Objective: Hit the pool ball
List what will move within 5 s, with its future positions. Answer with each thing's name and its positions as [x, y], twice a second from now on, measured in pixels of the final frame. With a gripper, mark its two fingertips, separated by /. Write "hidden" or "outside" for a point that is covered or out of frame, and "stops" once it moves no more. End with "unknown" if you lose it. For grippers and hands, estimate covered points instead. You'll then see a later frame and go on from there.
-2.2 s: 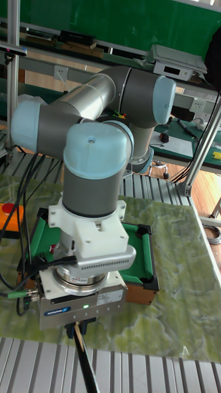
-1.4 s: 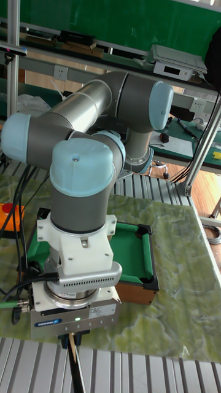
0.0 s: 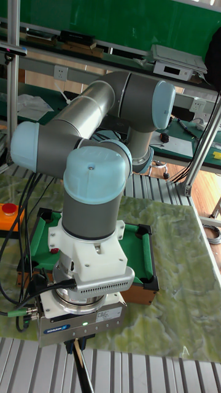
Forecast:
wooden pool cue with black handle: [77, 343] [77, 341] [77, 339] [76, 339] [75, 338] [74, 336] [73, 335] [74, 335] [72, 335] stops
robot gripper: [70, 353]/[83, 349] [70, 351]/[83, 347] [71, 349]/[83, 346] [69, 349]/[82, 345] [68, 347]/[81, 344] [67, 346]/[80, 343] [67, 345]/[80, 342] [67, 345]/[80, 342] [66, 345]/[78, 343] stops

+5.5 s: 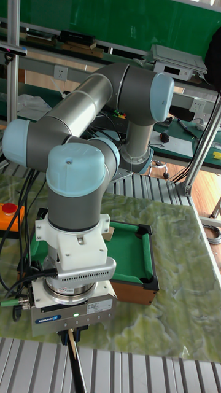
wooden pool cue with black handle: [71, 334] [71, 333] [71, 331] [72, 329] [71, 329] [70, 329] [70, 329] [70, 329] [71, 328] [70, 327] [70, 321]
robot gripper: [65, 344]/[78, 341] [65, 343]/[78, 340] [65, 341]/[77, 338] [66, 339]/[78, 336] [65, 339]/[77, 336] [64, 339]/[76, 336] [64, 339]/[76, 336] [64, 338]/[76, 336] [64, 338]/[77, 335] [64, 337]/[76, 334] [64, 331]/[77, 328]

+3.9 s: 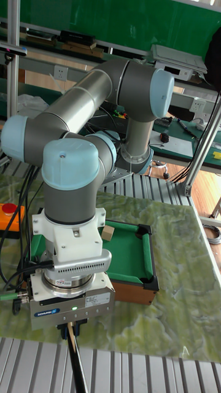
wooden pool cue with black handle: [71, 328] [70, 327] [70, 324] [72, 312] [72, 307] [71, 312] [70, 317] [69, 319] [68, 322] [68, 320] [68, 317]
robot gripper: [65, 338]/[77, 335] [64, 337]/[76, 334] [64, 333]/[76, 330] [66, 320]/[78, 317] [66, 315]/[78, 312] [65, 321]/[77, 318] [64, 326]/[77, 323] [63, 328]/[75, 326] [62, 331]/[74, 328] [62, 329]/[74, 326] [61, 326]/[73, 323]

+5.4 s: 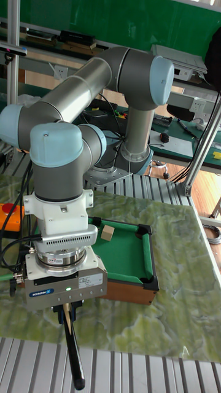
wooden pool cue with black handle: [67, 315] [68, 307] [68, 300] [74, 311] [73, 313] [69, 310] [64, 307] [62, 303] [62, 298] [62, 293] [66, 288]
robot gripper: [61, 323]/[73, 320] [62, 316]/[74, 313] [62, 308]/[74, 306] [68, 320]/[80, 317] [67, 322]/[79, 319] [63, 318]/[74, 316] [58, 315]/[70, 312] [57, 311]/[68, 308] [57, 306]/[68, 303] [57, 301]/[68, 298] [60, 295]/[71, 293]

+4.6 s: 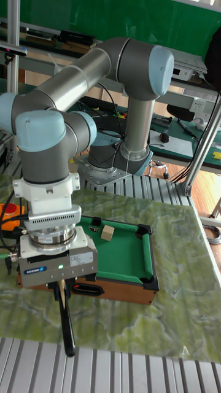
wooden pool cue with black handle: [62, 292] [67, 287] [66, 286] [57, 293] [49, 299] [44, 299] [43, 295] [44, 288] [47, 291] stops
robot gripper: [57, 300]/[68, 297] [61, 294]/[72, 291] [60, 293]/[71, 291] [51, 300]/[63, 298] [43, 307]/[55, 305] [38, 307]/[50, 305] [37, 302]/[49, 301] [38, 296]/[50, 295] [41, 298]/[53, 297] stops

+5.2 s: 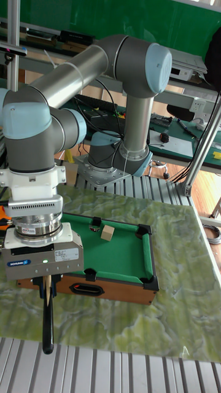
wooden pool cue with black handle: [48, 289] [47, 287] [46, 284] [47, 281] [48, 277] [48, 274] [53, 281] [57, 288] [75, 279] [97, 267] [118, 255]
robot gripper: [42, 297]/[55, 296] [41, 294]/[53, 293] [40, 291]/[52, 290] [41, 288]/[53, 286] [42, 284]/[53, 283] [43, 281]/[54, 279] [47, 288]/[59, 286] [52, 295]/[63, 292] [72, 287]/[82, 283] [96, 276]/[104, 271] [120, 265]/[126, 258]

